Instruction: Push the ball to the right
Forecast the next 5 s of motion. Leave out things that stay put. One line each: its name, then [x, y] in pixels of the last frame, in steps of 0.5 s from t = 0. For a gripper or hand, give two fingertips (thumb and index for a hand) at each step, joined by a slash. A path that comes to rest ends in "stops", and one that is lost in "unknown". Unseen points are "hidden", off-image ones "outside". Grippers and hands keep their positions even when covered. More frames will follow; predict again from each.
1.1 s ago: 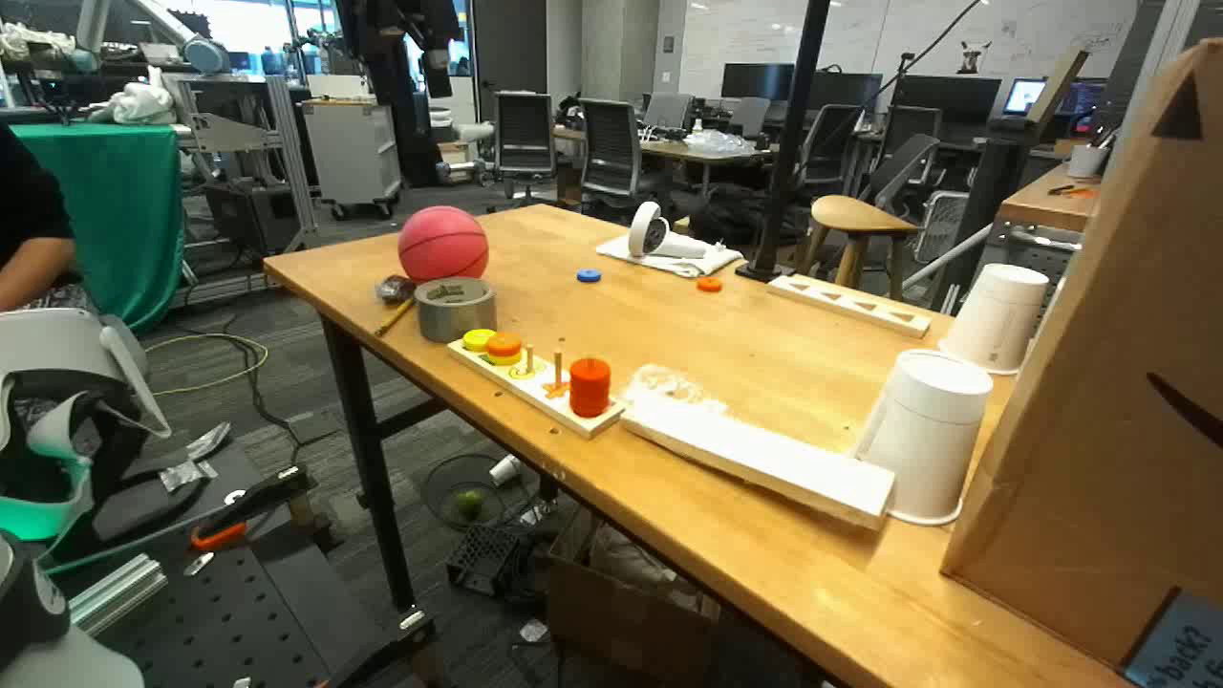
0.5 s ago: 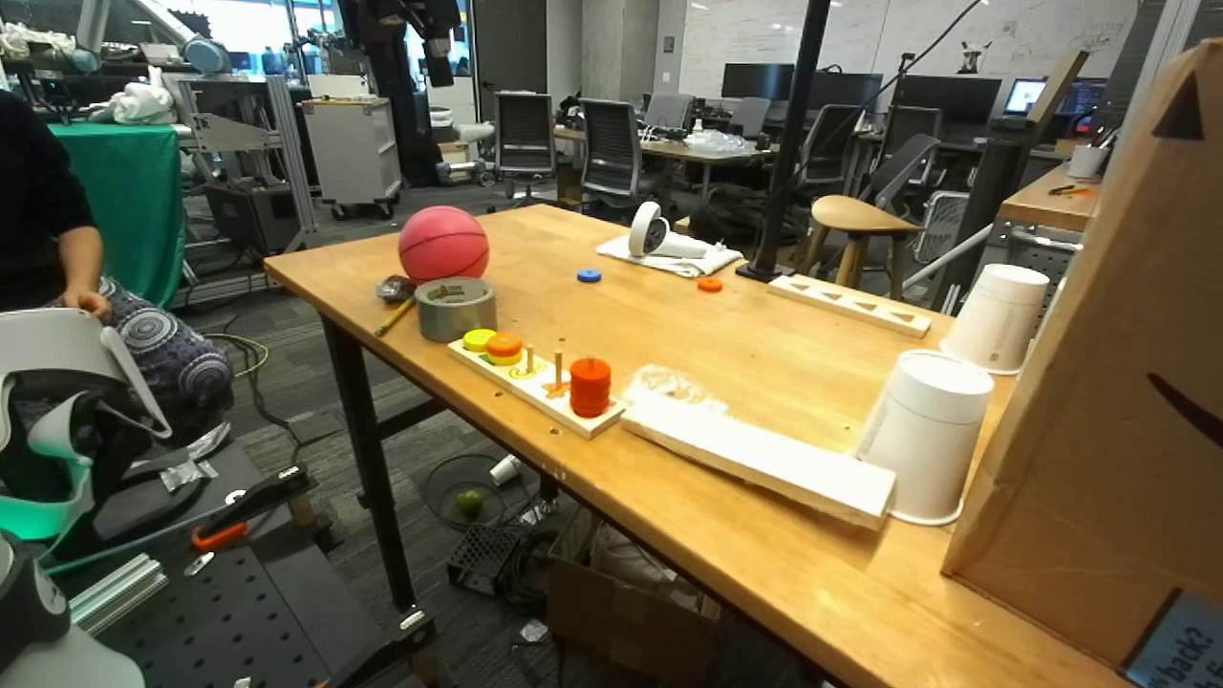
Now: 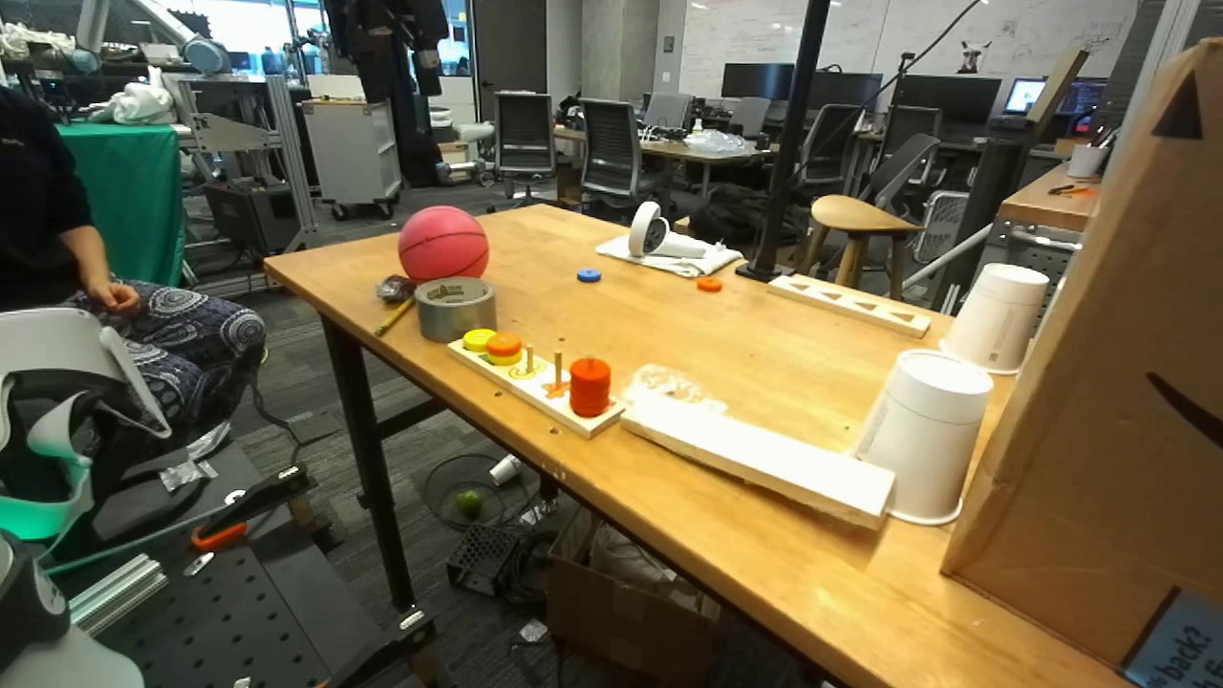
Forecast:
pink basketball: [443, 248] [443, 248] [443, 248] [467, 249] [530, 244] [561, 223] [565, 211] [577, 219] [590, 227] stops
hand on the left: outside [38, 210]/[71, 229] [53, 250]/[88, 271] outside outside [13, 196]/[32, 205] [36, 201]/[82, 206] [51, 216]/[93, 217] [65, 231]/[105, 229] [87, 247]/[125, 244] [116, 263]/[154, 264]
hand on the right: [113, 306]/[120, 312] [118, 304]/[128, 312] [119, 304]/[127, 312] [114, 306]/[122, 314] [105, 307]/[112, 315] [106, 307]/[115, 313] [113, 307]/[126, 311] [119, 296]/[131, 300] [126, 285]/[137, 290] [130, 279]/[140, 285] outside
gripper: [433, 95]/[382, 103] [379, 135]/[330, 131] [353, 204]/[305, 186] [411, 236]/[359, 217] [482, 108]/[417, 120] [410, 64]/[347, 75] [371, 133]/[310, 130] [381, 153]/[321, 150] [396, 145]/[337, 149] [418, 163]/[362, 169] [500, 206]/[449, 210]

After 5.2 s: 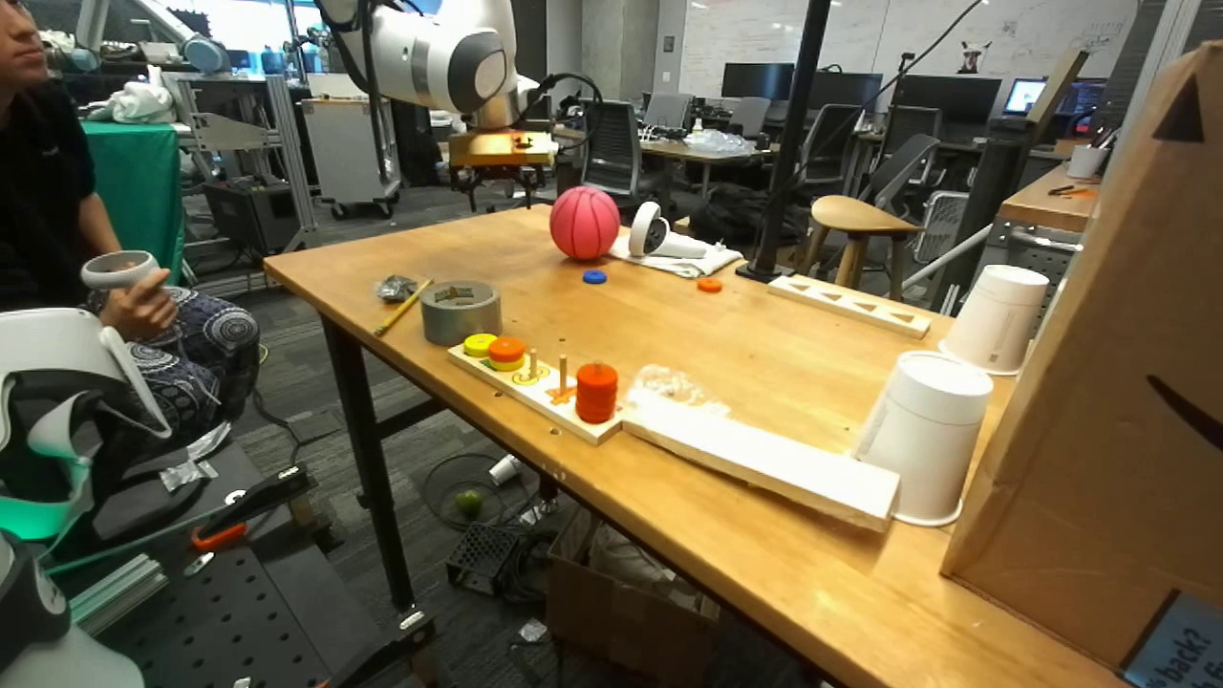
pink basketball: [585, 224] [580, 224] [600, 235] [586, 229] [571, 223] [575, 225] [594, 231] [610, 237] [636, 248] [700, 271] [799, 307]
hand on the left: [128, 269]/[166, 271] [19, 279]/[57, 296] outside outside [90, 195]/[128, 187] [145, 234]/[185, 226] [116, 270]/[157, 273] outside outside outside outside
gripper: [526, 206]/[476, 209] [543, 200]/[494, 200] [592, 179]/[538, 191] [583, 19]/[526, 67] [440, 58]/[389, 88] [410, 135]/[359, 151] [461, 178]/[412, 187] [560, 205]/[511, 213] [655, 200]/[597, 216] [644, 109]/[581, 152] [494, 87]/[437, 123]

